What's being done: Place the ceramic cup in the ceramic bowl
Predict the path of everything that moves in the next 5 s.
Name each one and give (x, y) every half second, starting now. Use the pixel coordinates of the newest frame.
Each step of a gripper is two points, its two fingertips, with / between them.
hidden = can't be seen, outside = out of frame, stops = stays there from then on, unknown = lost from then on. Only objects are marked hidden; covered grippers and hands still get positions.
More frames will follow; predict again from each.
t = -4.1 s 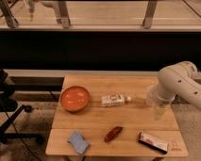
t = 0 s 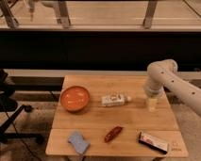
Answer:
robot's right gripper: (150, 109)/(142, 87) (150, 109)/(142, 87) (150, 109)/(142, 87) (149, 107)/(143, 89) (151, 103)/(145, 85) (152, 102)/(147, 83) (156, 102)/(153, 83) (158, 105)/(156, 86) (158, 104)/(157, 93) (157, 102)/(156, 94) (158, 98)/(158, 96)

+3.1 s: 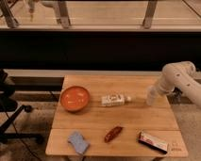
white ceramic cup: (152, 96) (152, 95) (152, 95) (152, 95) (152, 95) (152, 95) (151, 95) (149, 94) (146, 93) (144, 91) (142, 90)
robot's right gripper: (157, 102)/(154, 83) (159, 105)/(157, 87) (158, 103)/(157, 94) (157, 102)/(156, 94) (158, 98)/(157, 96) (157, 97)/(156, 95) (155, 97)/(154, 94) (155, 100)/(152, 91) (153, 96)/(152, 93) (152, 97)/(150, 91) (152, 93)/(151, 91)

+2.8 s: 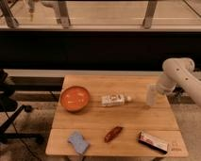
white ceramic cup: (152, 95) (150, 94) (147, 93) (145, 92) (143, 91) (141, 90) (139, 88) (137, 87) (134, 86) (132, 85) (130, 84)
robot's right gripper: (156, 97)/(155, 95) (154, 100)/(152, 91) (153, 96)/(152, 93) (153, 98)/(151, 91) (152, 95)/(150, 91) (151, 94)/(150, 90) (151, 92)/(150, 90) (149, 91)/(148, 89) (146, 90)/(145, 88) (141, 88)/(140, 86) (136, 86)/(135, 84)

